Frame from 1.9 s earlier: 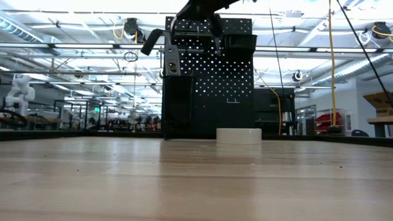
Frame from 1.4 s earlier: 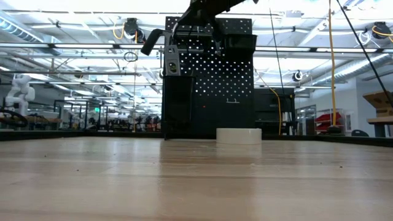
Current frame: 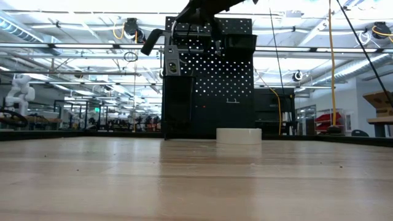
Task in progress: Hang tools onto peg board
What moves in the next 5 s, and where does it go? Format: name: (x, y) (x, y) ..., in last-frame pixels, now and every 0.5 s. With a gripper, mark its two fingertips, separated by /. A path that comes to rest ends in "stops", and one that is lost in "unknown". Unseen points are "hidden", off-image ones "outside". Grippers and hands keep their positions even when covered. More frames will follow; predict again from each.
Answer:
safety glasses: (178, 41) (180, 42) (179, 50) (179, 52) (180, 55) (182, 59) (189, 64) (192, 66) stops
robot's right gripper: (177, 19)/(177, 20) (179, 18)/(179, 19) (173, 29)/(174, 30) (173, 30)/(176, 34) (172, 34)/(178, 42) (172, 36)/(178, 45) (175, 6)/(181, 17) (206, 40)/(208, 41) (221, 55)/(221, 55) (225, 60)/(225, 60) (214, 59)/(214, 59)

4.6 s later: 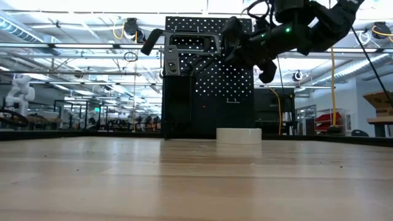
white masking tape roll: (239, 136) (239, 136) (239, 136) (239, 136) (239, 136) (239, 136) (239, 136) (240, 136) (239, 129) (246, 95) (252, 98)
robot's right gripper: (226, 61)/(226, 61) (212, 59)/(212, 59) (199, 52)/(199, 52) (197, 60)/(197, 60) (258, 97)/(258, 97) (254, 116)/(268, 117) (246, 134)/(262, 135) (247, 135)/(258, 135) (249, 124)/(253, 123) (256, 87)/(261, 86) (266, 94)/(270, 94)

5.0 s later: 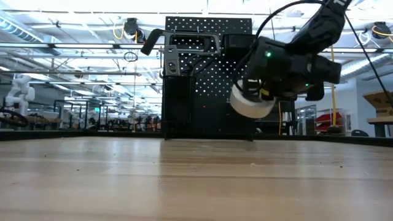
white masking tape roll: (252, 98) (249, 78) (254, 64) (254, 64) (255, 66) (253, 64) (250, 60) (248, 60) (246, 62) (244, 64) (247, 66)
robot's left gripper: outside (167, 8)/outside (200, 57)/(207, 38) (222, 62)/(230, 45) (226, 65)/(235, 48) (224, 73)/(234, 58) (229, 64)/(237, 48) (229, 62)/(235, 51) (228, 64)/(233, 58) (224, 66)/(230, 63) (228, 71)/(231, 68)
robot's right gripper: (266, 94)/(270, 94) (262, 64)/(267, 64) (264, 56)/(269, 55) (264, 56)/(269, 55) (264, 56)/(269, 55) (263, 57)/(268, 56) (260, 50)/(264, 49) (257, 52)/(265, 50) (253, 37)/(264, 38) (259, 25)/(264, 17) (268, 43)/(276, 37)

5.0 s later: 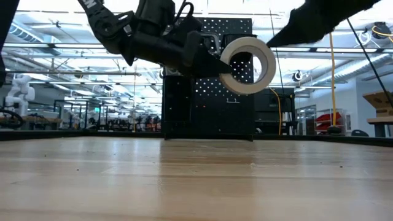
white masking tape roll: (247, 66) (244, 70) (242, 79) (242, 78) (246, 84) (248, 102) (239, 99) (232, 100) (230, 103) (232, 105) (234, 108)
robot's left gripper: (228, 71)/(231, 68) (226, 74)/(229, 70) (223, 82)/(226, 80) (224, 80)/(226, 79) (214, 86)/(225, 84) (203, 77)/(216, 79) (180, 86)/(196, 90) stops
robot's right gripper: (268, 43)/(276, 37) (243, 56)/(249, 41) (242, 62)/(244, 48) (241, 59)/(242, 53) (244, 61)/(245, 56) (249, 86)/(250, 82) (238, 79)/(240, 75) (233, 89)/(234, 85) (235, 91)/(236, 87) (235, 93)/(236, 89) (235, 95)/(238, 89)

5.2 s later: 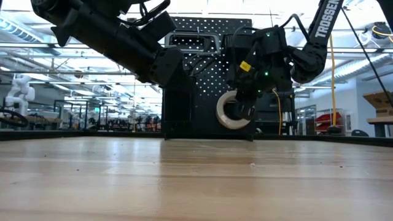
white masking tape roll: (235, 110) (234, 111) (233, 111) (233, 112) (233, 112) (232, 111) (232, 112) (232, 112) (230, 118) (227, 125) (225, 131)
robot's right gripper: (236, 96)/(238, 91) (237, 98)/(238, 92) (238, 101)/(240, 94) (237, 100)/(239, 94) (238, 102)/(239, 96) (237, 106)/(239, 100) (235, 102)/(236, 96) (236, 101)/(237, 95) (235, 89)/(236, 87) (239, 89)/(239, 89) (240, 81)/(240, 81)

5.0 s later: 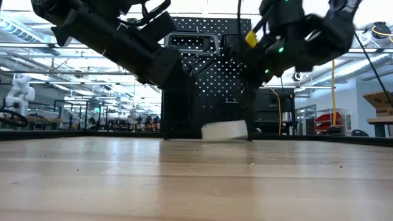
white masking tape roll: (225, 131) (228, 132) (229, 136) (229, 136) (229, 136) (227, 135) (229, 119) (234, 100) (235, 104) (233, 103) (232, 106)
robot's left gripper: (184, 87)/(198, 91) (205, 87)/(205, 94) (218, 84)/(228, 85) (228, 117)/(228, 123) (222, 136)/(221, 145) (221, 139)/(220, 143) (236, 118)/(235, 122) (234, 111)/(233, 116) (238, 111)/(237, 116) (237, 110)/(236, 115) (234, 114)/(234, 119)
robot's right gripper: (240, 81)/(240, 81) (266, 39)/(266, 39) (320, 43)/(320, 43) stops

